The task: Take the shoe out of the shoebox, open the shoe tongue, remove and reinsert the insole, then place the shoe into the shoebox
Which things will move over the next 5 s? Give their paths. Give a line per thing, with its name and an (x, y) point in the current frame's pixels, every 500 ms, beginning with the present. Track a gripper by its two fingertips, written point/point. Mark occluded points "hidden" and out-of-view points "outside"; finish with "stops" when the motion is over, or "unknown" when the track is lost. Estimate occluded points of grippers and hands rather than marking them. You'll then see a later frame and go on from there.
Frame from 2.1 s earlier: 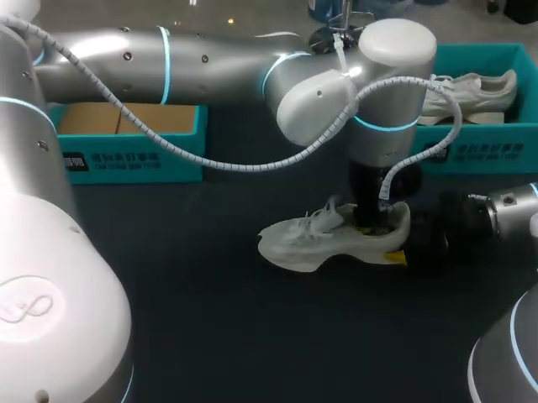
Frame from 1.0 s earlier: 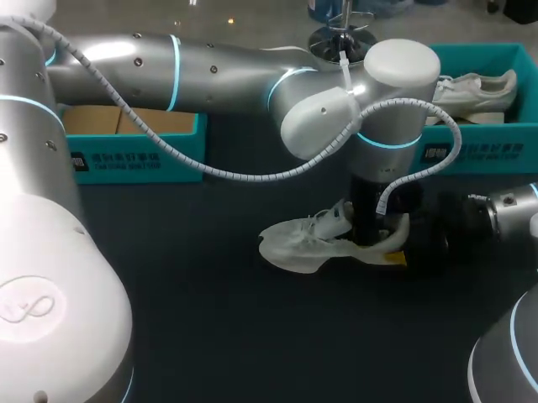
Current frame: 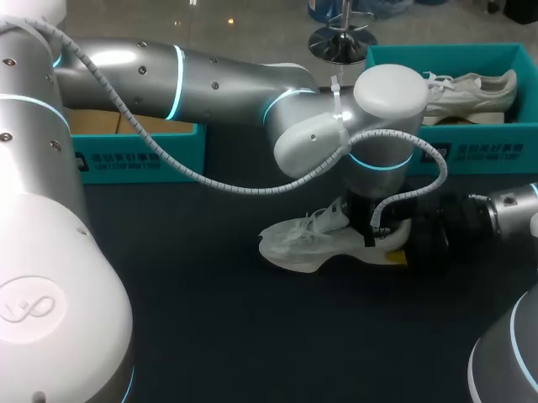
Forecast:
blue and black insole: (335, 240) (338, 235) (346, 228) (359, 228) (372, 228) (376, 228) (378, 223) (396, 200) (407, 129) (381, 79) (349, 74)
robot's left gripper: (358, 243)/(358, 244) (361, 229)/(361, 230) (357, 215)/(357, 216) (366, 222)/(366, 223) (388, 216)/(389, 220) (377, 209)/(384, 227) (382, 217)/(384, 221) (406, 203)/(407, 205) (424, 113)/(426, 115) (369, 58)/(370, 58) (330, 52)/(331, 52)

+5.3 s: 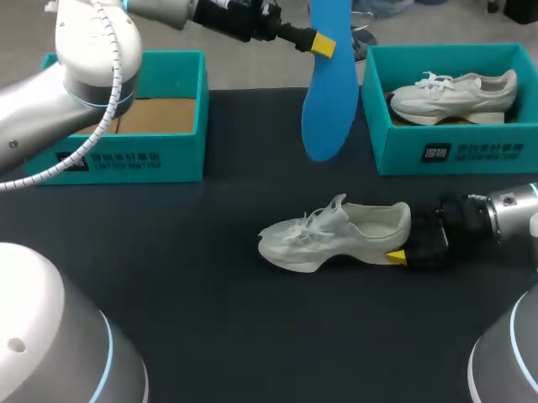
blue and black insole: (330, 71) (321, 65) (312, 59) (303, 52) (303, 52) (303, 52) (303, 52) (303, 52) (302, 47) stops
robot's left gripper: (330, 51)/(330, 51) (304, 37)/(305, 36) (299, 25)/(299, 24) (299, 25)/(299, 24) (298, 25)/(299, 24) (299, 25)/(299, 24) (298, 25)/(299, 24) (298, 25)/(299, 24) (295, 19)/(296, 18) stops
robot's right gripper: (386, 256)/(381, 226) (386, 256)/(381, 226) (385, 256)/(381, 226) (388, 256)/(383, 222) (411, 250)/(408, 214) (431, 233)/(429, 195) (430, 227)/(425, 190) (429, 226)/(423, 189) (428, 226)/(423, 189) (427, 226)/(422, 189) (399, 204)/(398, 169)

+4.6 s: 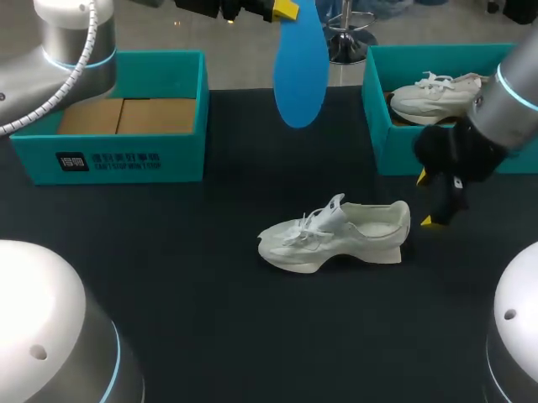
white sneaker: (334, 237) (334, 237) (334, 237) (334, 237) (334, 235) (344, 215) (352, 207) (366, 195) (374, 199) (372, 191) (369, 179)
robot's right gripper: (426, 224)/(422, 188) (393, 204)/(392, 168) (376, 212)/(375, 178) (375, 223)/(373, 192) (373, 220)/(371, 209) (377, 193)/(377, 191) (388, 176)/(387, 174) (399, 171)/(398, 170) (419, 189)/(419, 188) (407, 199)/(409, 198) (403, 197)/(406, 197)

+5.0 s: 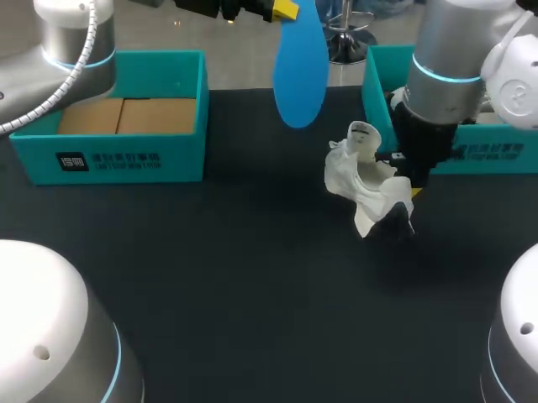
white sneaker: (369, 179) (362, 198) (355, 217) (353, 231) (354, 241) stops
robot's right gripper: (403, 197)/(406, 197) (391, 209)/(393, 209) (384, 237)/(386, 237) (380, 251)/(382, 252) (363, 246)/(387, 250) (350, 204)/(391, 214) (344, 189)/(378, 201) (345, 184)/(377, 200) (348, 161)/(365, 194) (338, 147)/(350, 188) (328, 114)/(339, 156)

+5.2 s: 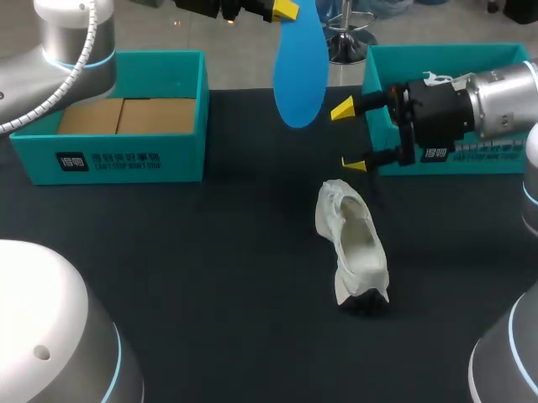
blue and black insole: (300, 44) (300, 44) (262, 54) (247, 86) (246, 87) (251, 80) (247, 89) (249, 113) (268, 139) (295, 156) (313, 158)
robot's left gripper: (295, 16)/(295, 15) (294, 15)/(294, 14) (258, 37)/(258, 38) (244, 81)/(244, 82) (242, 81)/(243, 82) (251, 70)/(251, 72) (242, 86)/(241, 88) (239, 119)/(238, 121) (263, 139)/(262, 141) (289, 158)/(289, 161) (316, 161)/(315, 163)

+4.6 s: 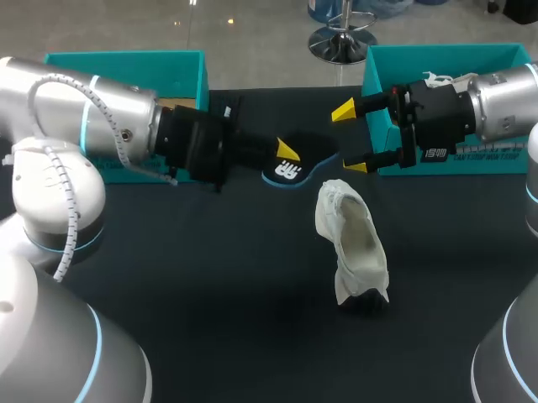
blue and black insole: (301, 160) (317, 158) (323, 154) (323, 154) (323, 162) (324, 172) (320, 176) stops
robot's left gripper: (295, 159)/(295, 162) (318, 161)/(317, 163) (318, 161)/(318, 163) (316, 161)/(316, 163) (297, 133)/(287, 161) (267, 68)/(240, 112) (279, 56)/(235, 89) (284, 62)/(232, 84) (286, 61)/(233, 81) (286, 61)/(233, 82) (277, 45)/(229, 77)
robot's right gripper: (332, 120)/(342, 161) (334, 126)/(341, 156) (337, 140)/(338, 142) (337, 140)/(338, 142) (337, 140)/(337, 142) (336, 144)/(337, 146) (330, 149)/(331, 151) stops

